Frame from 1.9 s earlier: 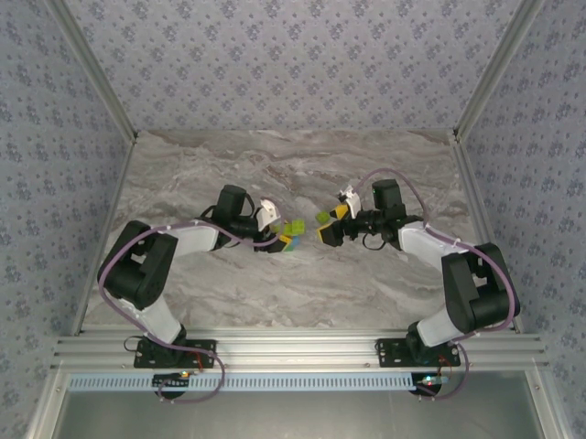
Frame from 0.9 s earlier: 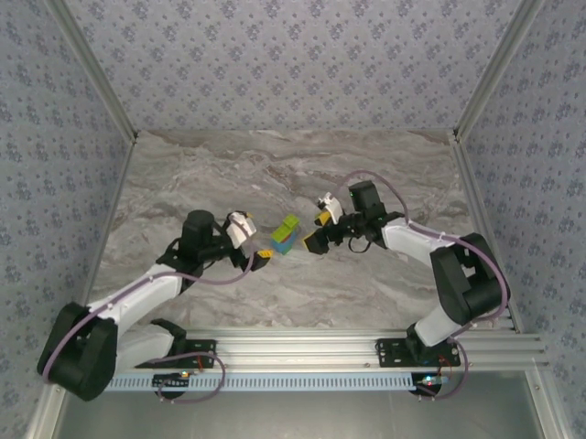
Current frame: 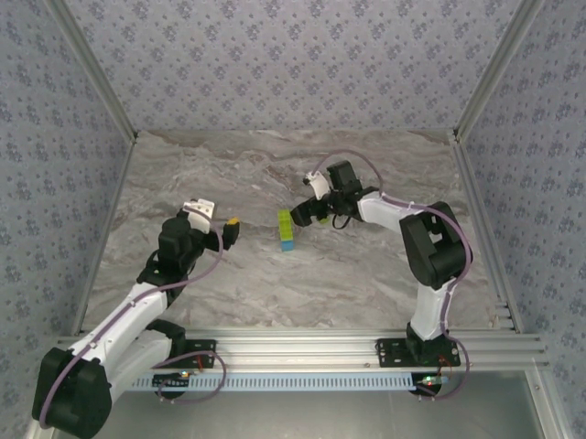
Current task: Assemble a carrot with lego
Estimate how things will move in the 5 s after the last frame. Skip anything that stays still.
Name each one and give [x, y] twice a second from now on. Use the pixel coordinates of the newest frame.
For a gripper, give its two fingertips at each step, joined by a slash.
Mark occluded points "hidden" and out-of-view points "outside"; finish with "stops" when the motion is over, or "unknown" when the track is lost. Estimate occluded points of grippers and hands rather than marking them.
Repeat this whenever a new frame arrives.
small lime green lego brick: [322, 218] [322, 218] [322, 218] [322, 218] [322, 218] hidden hidden hidden hidden hidden [299, 235]
robot's left gripper: [202, 209]/[233, 218] [201, 209]/[232, 218] [201, 209]/[232, 218] [201, 209]/[232, 218] [204, 210]/[235, 220] [212, 212]/[241, 223] [213, 213]/[241, 224] [213, 212]/[242, 224] [214, 211]/[242, 223] [228, 199]/[251, 202] [272, 226]/[283, 213]
robot's right gripper: [292, 215]/[312, 202] [285, 208]/[305, 196] [275, 205]/[294, 192] [269, 212]/[287, 198] [274, 192]/[295, 180] [317, 217]/[341, 208] [316, 221]/[337, 212] [317, 220]/[327, 214] [316, 227]/[323, 222] [305, 224]/[310, 216] [299, 238]/[303, 227]

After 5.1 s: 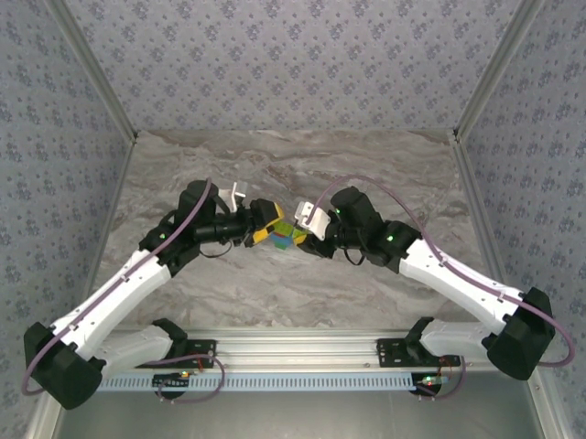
small lime green lego brick: [299, 235] [294, 232] [289, 228] [289, 227] [289, 227] [289, 226] [284, 225] [276, 215] [276, 209] stops
robot's left gripper: [273, 228]/[282, 215] [281, 238]/[290, 220] [288, 233]/[295, 217] [290, 228]/[293, 219] [292, 227]/[294, 222] [294, 229]/[295, 224] [281, 220]/[281, 214] [274, 215]/[274, 208] [277, 209]/[275, 203] stops
robot's right gripper: [297, 239]/[301, 228] [291, 230]/[295, 219] [286, 237]/[289, 226] [287, 235]/[289, 224] [289, 233]/[291, 223] [285, 234]/[292, 208] [295, 226]/[307, 195] [291, 235]/[293, 208] [280, 220]/[282, 195] [276, 217]/[277, 196] [273, 216]/[274, 203]

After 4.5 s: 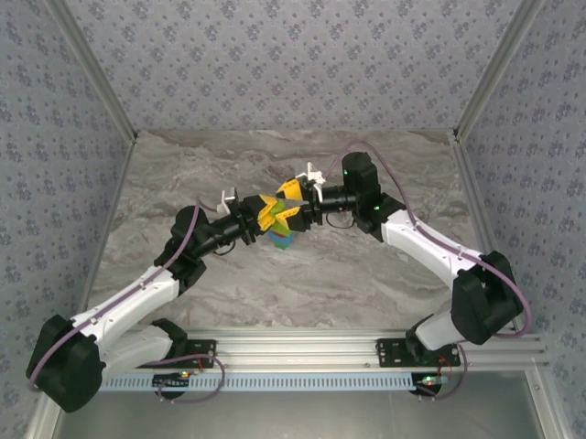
small lime green lego brick: [277, 209] [279, 208] [281, 207] [283, 207] [294, 212] [306, 216] [315, 221] stops
robot's left gripper: [277, 209]/[275, 203] [276, 208]/[275, 202] [277, 211]/[274, 199] [240, 214]/[240, 196] [240, 191]/[256, 184] [250, 202]/[262, 220] [267, 211]/[269, 233] [276, 216]/[278, 241] [282, 216]/[285, 240] [285, 228]/[287, 250] [285, 228]/[288, 250]
robot's right gripper: [276, 217]/[277, 196] [273, 216]/[274, 203] [273, 215]/[273, 205] [280, 214]/[281, 205] [302, 229]/[303, 220] [309, 228]/[310, 219] stops

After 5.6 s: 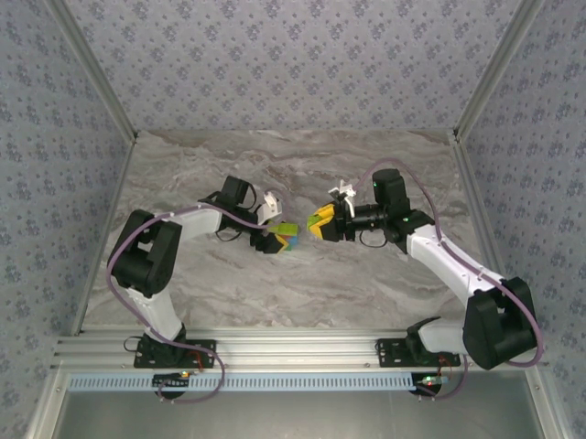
small lime green lego brick: [314, 221] [313, 223] [308, 225] [301, 220] [300, 212] [300, 209] [299, 211] [298, 217] [298, 222] stops
robot's left gripper: [285, 226]/[287, 245] [285, 228]/[287, 242] [285, 232]/[286, 241] [284, 232]/[285, 241] [281, 232]/[281, 240] [284, 235]/[285, 243] stops
robot's right gripper: [311, 228]/[312, 220] [310, 229]/[311, 222] [305, 232]/[306, 226] [299, 226]/[301, 219] [297, 217]/[299, 211] [299, 212]/[300, 206] [295, 218]/[296, 212] [294, 229]/[295, 223] stops

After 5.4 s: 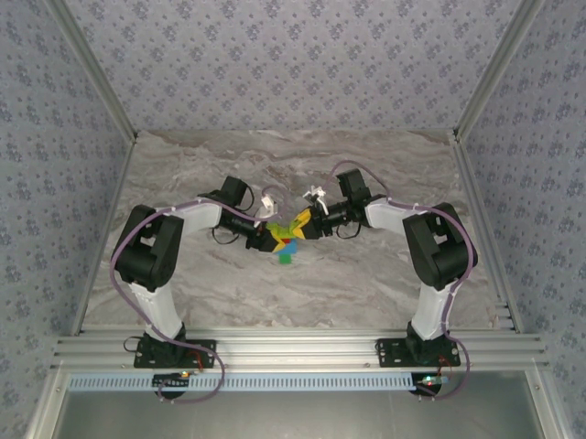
multicolored lego stack: [284, 242] [283, 243] [282, 243] [283, 239] [286, 236] [290, 237] [290, 235] [290, 235] [290, 235] [287, 222] [286, 215]
small lime green lego brick: [296, 225] [295, 226] [294, 226] [293, 224] [296, 222] [302, 226] [301, 224] [301, 223] [301, 223] [298, 208] [295, 199]
robot's left gripper: [283, 238]/[283, 245] [283, 238]/[283, 245] [282, 239]/[282, 245] [282, 232]/[283, 239] [286, 233]/[286, 241] [288, 232]/[289, 242] [287, 224]/[290, 239] [287, 223]/[290, 239] [286, 221]/[290, 238] [286, 201]/[291, 219] [273, 187]/[286, 214]
robot's right gripper: [293, 232]/[294, 226] [293, 233]/[293, 227] [292, 234]/[292, 228] [291, 246]/[294, 229] [302, 241]/[309, 222] [321, 220]/[339, 200] [324, 224]/[342, 204] [322, 225]/[341, 207] [312, 236]/[330, 216] [312, 236]/[330, 216] [323, 227]/[346, 210]

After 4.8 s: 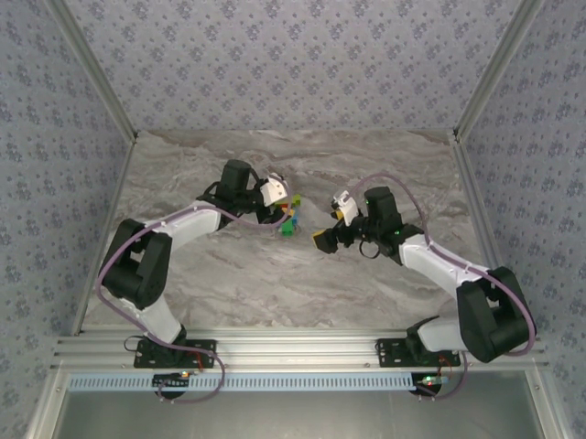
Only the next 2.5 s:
robot's left gripper: [287, 192]/[293, 211] [218, 190]/[246, 209] [181, 216]/[212, 222] [168, 207]/[198, 206] stops
robot's right gripper: [313, 235]/[331, 216] [385, 205]/[419, 204] [400, 213]/[431, 218] [391, 210]/[423, 212] [391, 209]/[423, 211] [392, 205]/[424, 207]

